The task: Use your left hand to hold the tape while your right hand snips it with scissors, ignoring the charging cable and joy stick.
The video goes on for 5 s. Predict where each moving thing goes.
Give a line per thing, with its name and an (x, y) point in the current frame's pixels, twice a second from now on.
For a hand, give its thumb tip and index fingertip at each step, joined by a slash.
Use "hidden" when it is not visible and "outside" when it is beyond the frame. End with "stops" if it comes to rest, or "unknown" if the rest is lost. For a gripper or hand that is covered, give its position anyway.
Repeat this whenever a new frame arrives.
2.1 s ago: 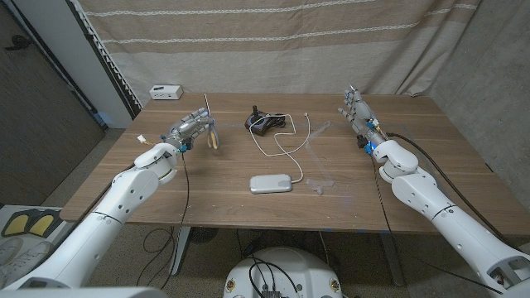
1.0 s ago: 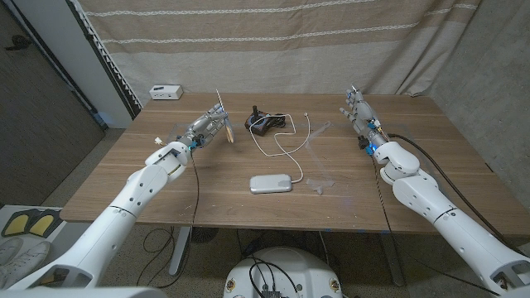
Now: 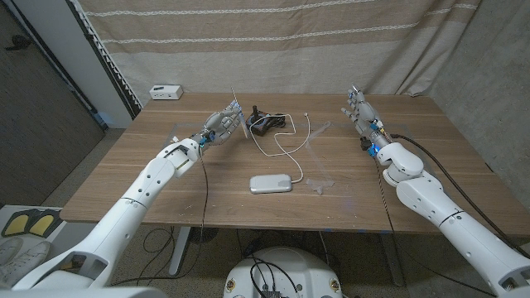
scissors with grey and orange handles: (241, 116) (247, 113) (249, 111) (250, 109) (252, 107) (254, 105) (255, 103) (254, 100) (255, 99) (258, 101) (259, 101)
left robot hand: (237, 104)/(235, 101) (243, 102)/(241, 99) (244, 100)/(243, 97) (246, 99)/(245, 95) (248, 97)/(247, 93) (250, 96)/(249, 91) (251, 94)/(250, 89) (251, 94)/(251, 89) stops
right robot hand: (354, 85)/(349, 90) (354, 86)/(349, 91) (352, 87)/(346, 93) (350, 88)/(343, 95) (348, 89)/(339, 97) (343, 90)/(333, 99) (338, 90)/(327, 100) (331, 91)/(321, 99) (323, 94)/(314, 102) (316, 97)/(308, 104) (311, 100)/(304, 106)

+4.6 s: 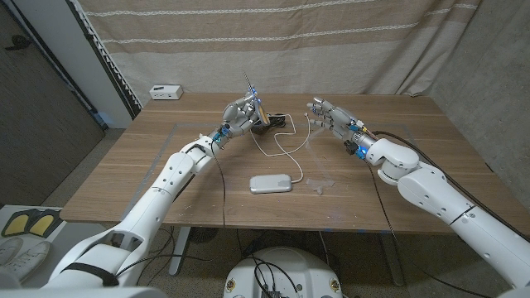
left robot hand: (254, 94)/(253, 89) (255, 93)/(255, 88) (256, 93)/(256, 87) (257, 92)/(258, 86) (258, 92)/(259, 85) stops
right robot hand: (315, 98)/(307, 104) (310, 100)/(303, 106) (305, 102)/(298, 108) (301, 104)/(294, 111) (297, 105)/(291, 112) (294, 106)/(287, 113) (290, 108)/(280, 114) (287, 108)/(277, 114) (285, 108)/(275, 114) (283, 109)/(274, 115) (280, 110)/(272, 115)

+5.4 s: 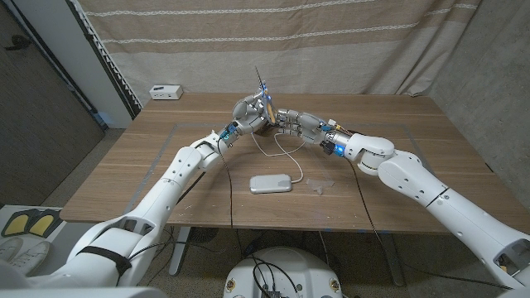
right robot hand: (278, 110)/(271, 114) (276, 110)/(270, 114) (274, 109)/(269, 114) (273, 109)/(268, 114) (270, 110)/(266, 115) (269, 111)/(266, 117) (269, 111)/(265, 117) (268, 111)/(264, 118) (268, 112)/(264, 118) (268, 115)/(262, 120) (270, 119)/(261, 125)

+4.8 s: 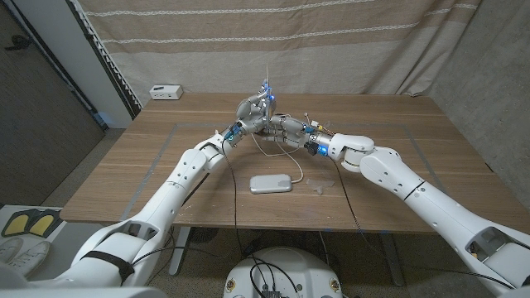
left robot hand: (267, 92)/(267, 82) (267, 93)/(266, 83) (266, 93)/(266, 83) (265, 93)/(264, 82) (264, 93)/(264, 81) (265, 93)/(264, 81) (264, 93)/(264, 81) (262, 92)/(262, 81) (260, 91)/(260, 80) (258, 91)/(259, 79) (250, 82)/(262, 76)
right robot hand: (270, 118)/(261, 123) (271, 120)/(261, 126) (270, 121)/(261, 128) (269, 121)/(264, 129) (269, 121)/(274, 129) (271, 121)/(280, 130) (270, 120)/(279, 129) (268, 119)/(277, 127) stops

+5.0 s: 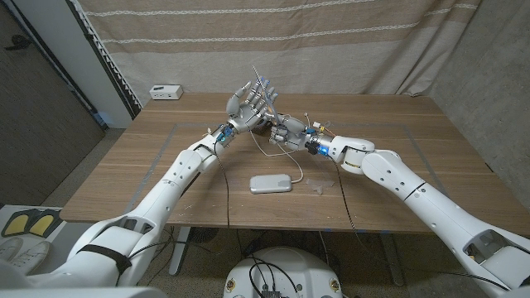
scissors with grey and orange handles: (267, 99) (272, 98) (277, 97) (284, 94) (287, 94) (290, 95) stops
right robot hand: (269, 117)/(274, 124) (271, 115)/(277, 123) (273, 113)/(280, 123) (277, 109)/(281, 121) (280, 108)/(279, 118) (282, 108)/(281, 116) (285, 107)/(282, 116) stops

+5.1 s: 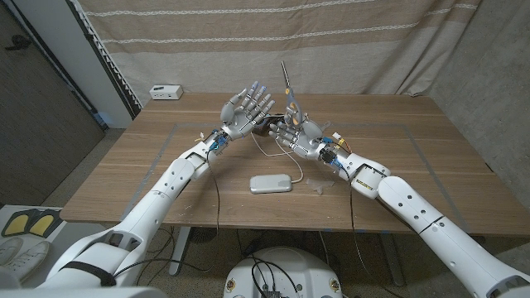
scissors with grey and orange handles: (291, 99) (293, 96) (296, 94) (299, 93) stops
right robot hand: (287, 108)/(285, 116) (288, 106)/(286, 114) (289, 105)/(287, 113) (292, 103)/(289, 111) (292, 102)/(286, 106) (293, 101)/(287, 107) stops

